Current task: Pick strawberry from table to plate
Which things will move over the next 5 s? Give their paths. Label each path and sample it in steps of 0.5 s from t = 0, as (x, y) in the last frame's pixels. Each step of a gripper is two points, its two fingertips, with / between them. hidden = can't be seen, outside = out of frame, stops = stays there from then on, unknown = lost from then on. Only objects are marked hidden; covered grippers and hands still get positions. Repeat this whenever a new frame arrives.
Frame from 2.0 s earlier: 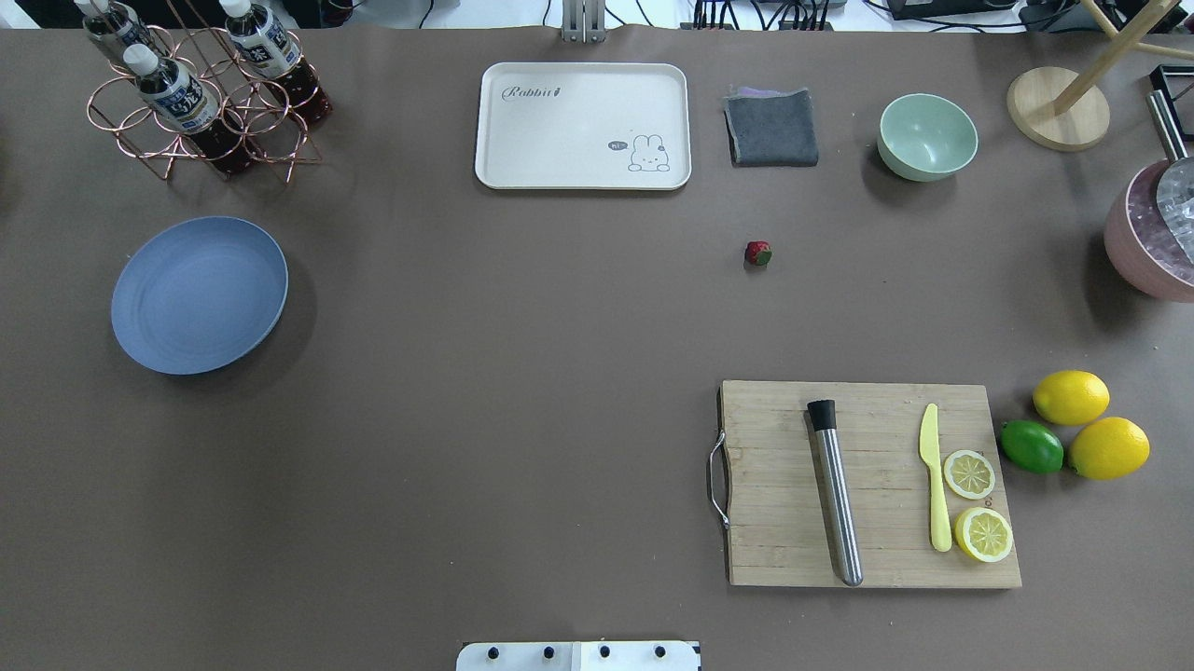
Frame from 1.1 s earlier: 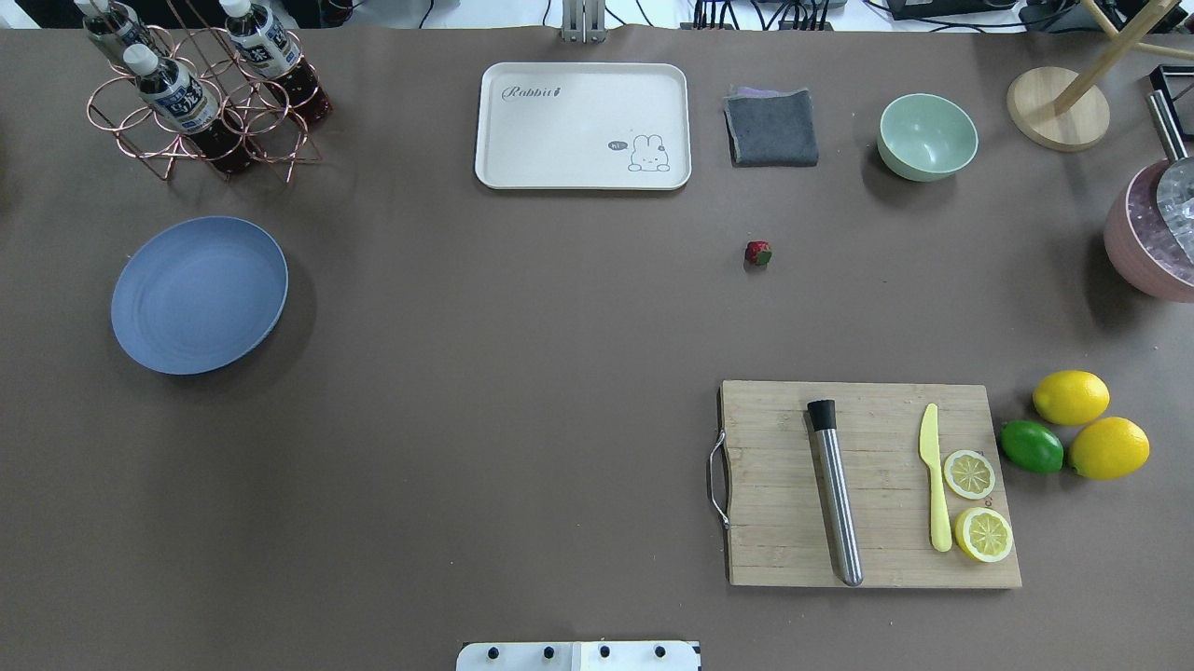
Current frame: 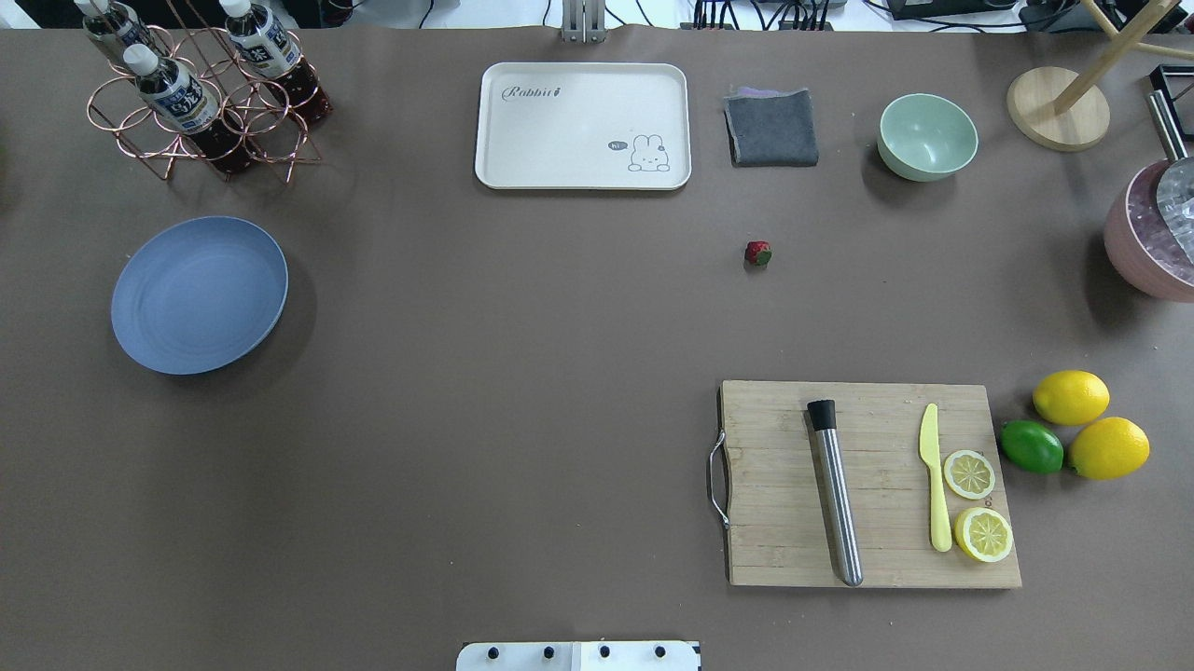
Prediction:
robot's left gripper: outside outside outside outside outside outside outside (35, 221)/(92, 222) (93, 259)/(148, 262) (109, 274)/(155, 276) (131, 286)/(157, 288)
robot's right gripper: outside outside outside outside outside outside (1150, 156)/outside (1078, 146)/(1148, 145) (996, 153)/(1064, 156) (950, 184)/(1015, 185) (942, 189)/(1007, 191)

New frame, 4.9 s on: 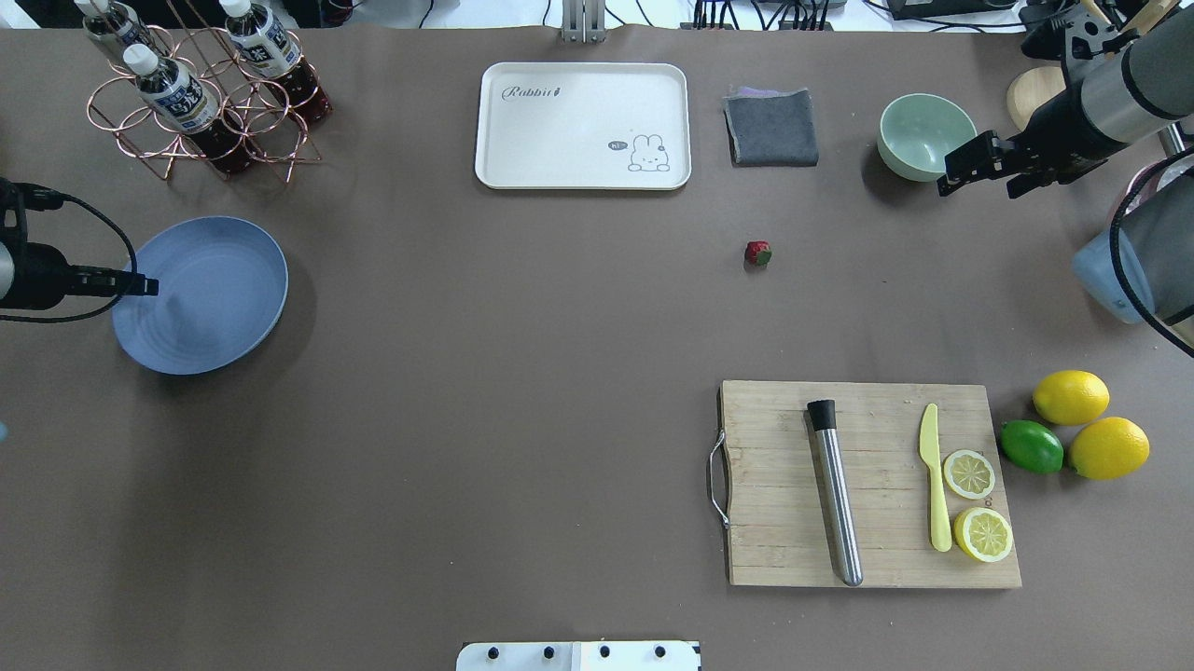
blue plate: (200, 295) (217, 298) (240, 256) (313, 235) (439, 285) (565, 338) (602, 367) (601, 387) (599, 397) stops
robot's left gripper: (126, 285)/(158, 287) (149, 285)/(151, 286) (160, 241)/(162, 240) (227, 240)/(229, 239) (350, 290)/(353, 289) (490, 359)/(493, 358) (512, 376)/(515, 375) (516, 402)/(519, 401) (504, 400)/(519, 395) (472, 386)/(534, 365) (469, 379)/(533, 356)
robot's right gripper: (942, 190)/(1007, 191) (940, 189)/(1005, 190) (905, 186)/(969, 188) (826, 207)/(890, 205) (769, 239)/(833, 231) (763, 244)/(826, 236) (739, 247)/(802, 238) (733, 244)/(795, 236) stops

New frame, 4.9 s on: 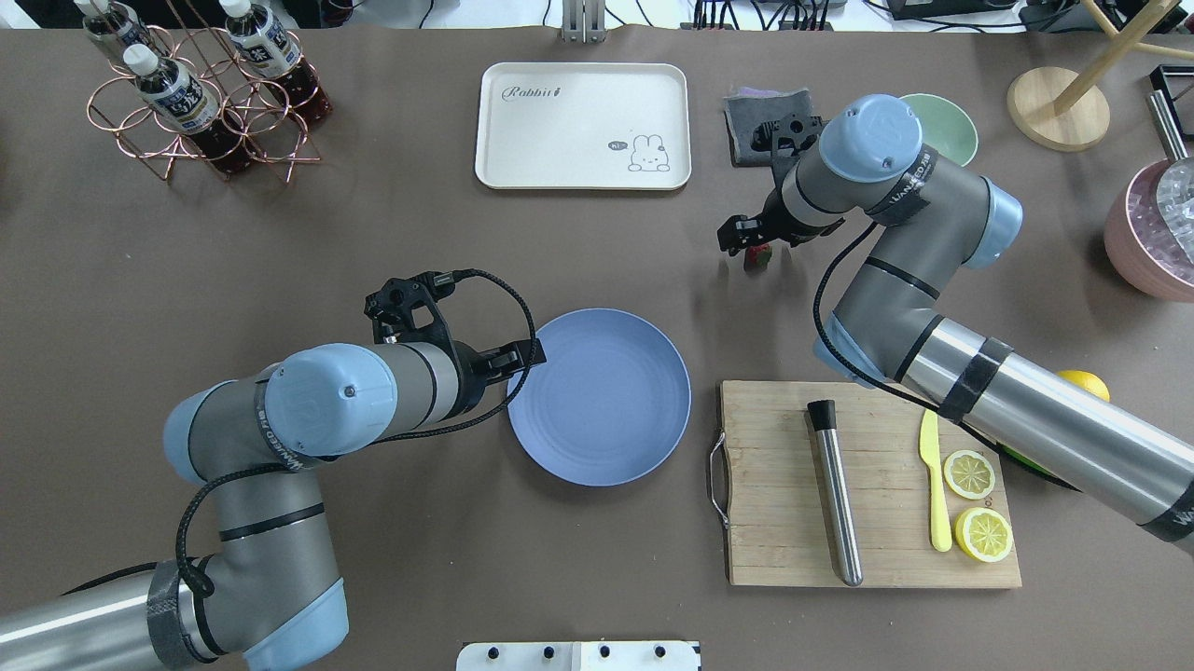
red strawberry: (757, 254) (757, 254) (757, 250) (755, 237) (735, 236) (679, 269) (626, 347) (603, 401) stops
robot's left gripper: (469, 379)/(533, 357) (467, 376)/(531, 354) (471, 375)/(535, 353) (459, 349)/(523, 325) (357, 291)/(424, 278) (230, 217)/(302, 217) (142, 207)/(215, 210) (101, 211)/(172, 213) (75, 215)/(146, 221) (69, 211)/(140, 217) (64, 211)/(136, 218)
robot's right gripper: (732, 249)/(788, 240) (729, 247)/(780, 239) (743, 247)/(766, 244) (747, 225)/(767, 223) (721, 229)/(741, 227) (665, 259)/(687, 257) (613, 336)/(635, 334) (591, 396)/(613, 393) (590, 400)/(612, 397) (574, 393)/(631, 386) (630, 312)/(708, 311)

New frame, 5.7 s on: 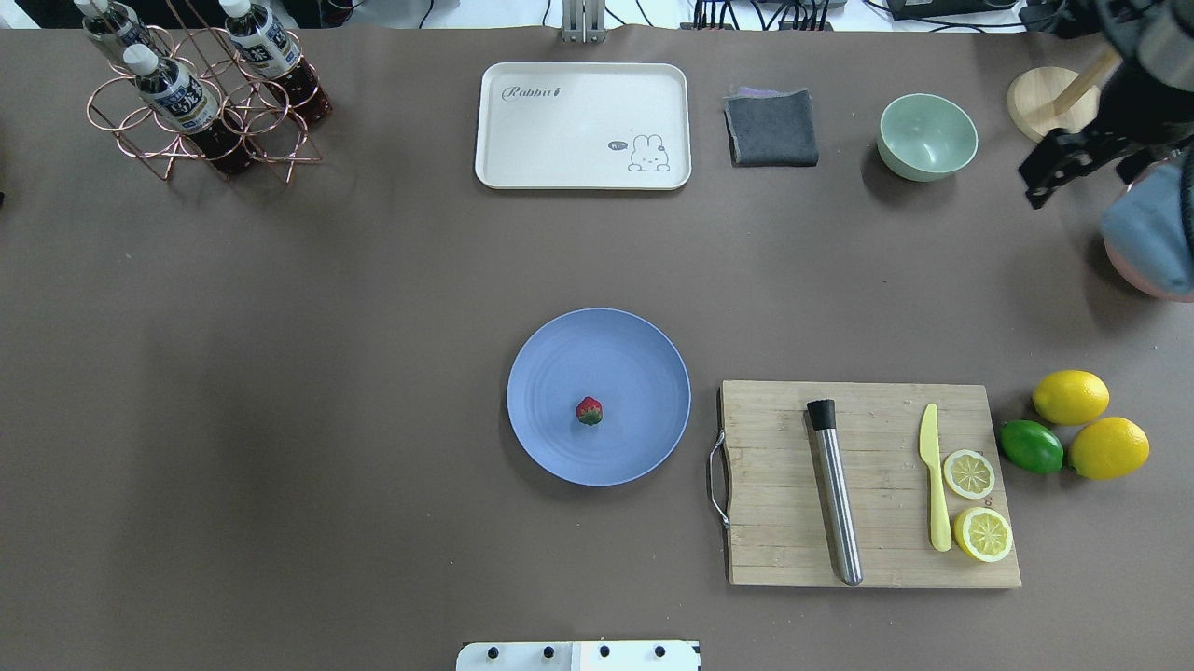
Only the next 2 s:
robot's right gripper: (1034, 203)/(1120, 179) outside outside outside outside

